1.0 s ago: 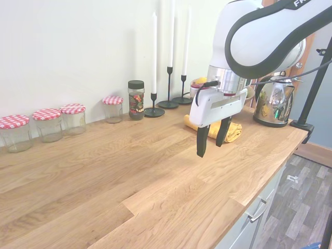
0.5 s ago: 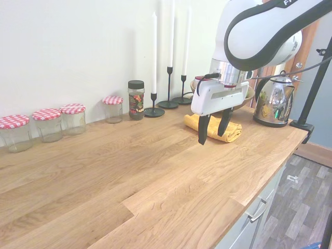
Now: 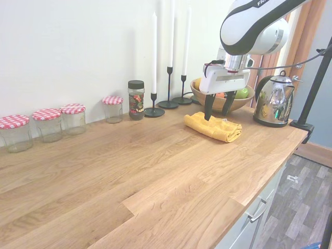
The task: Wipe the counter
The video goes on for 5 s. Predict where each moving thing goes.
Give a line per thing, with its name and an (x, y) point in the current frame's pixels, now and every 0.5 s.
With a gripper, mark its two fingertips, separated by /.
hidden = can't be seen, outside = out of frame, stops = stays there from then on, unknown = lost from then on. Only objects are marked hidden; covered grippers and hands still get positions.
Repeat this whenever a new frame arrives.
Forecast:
folded yellow towel: (213, 127) (213, 127) (213, 127) (213, 127) (213, 127) (212, 127) (210, 127) (207, 128) (176, 139) (150, 156) (130, 177)
white robot gripper with black fingers: (207, 120)/(224, 115) (212, 116)/(228, 112) (213, 123)/(229, 119) (214, 127)/(229, 123) (215, 131)/(230, 126) (216, 131)/(228, 127) (217, 131)/(225, 127) (214, 132)/(222, 128) (185, 144)/(192, 137) (161, 162)/(168, 153) (145, 184)/(151, 171)

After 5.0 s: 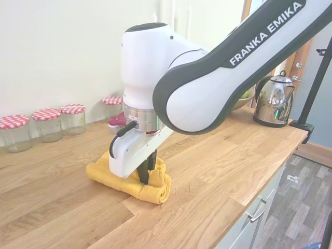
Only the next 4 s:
folded yellow towel: (130, 177) (125, 183) (148, 165) (179, 141) (198, 131) (211, 127) (215, 127) stops
white robot gripper with black fingers: (145, 184)/(151, 171) (140, 190)/(147, 176) (162, 171)/(169, 160) (190, 146)/(197, 139) (208, 136)/(215, 130) (220, 132)/(227, 126) (222, 131)/(229, 126) (223, 130)/(232, 124) (224, 129)/(234, 123)

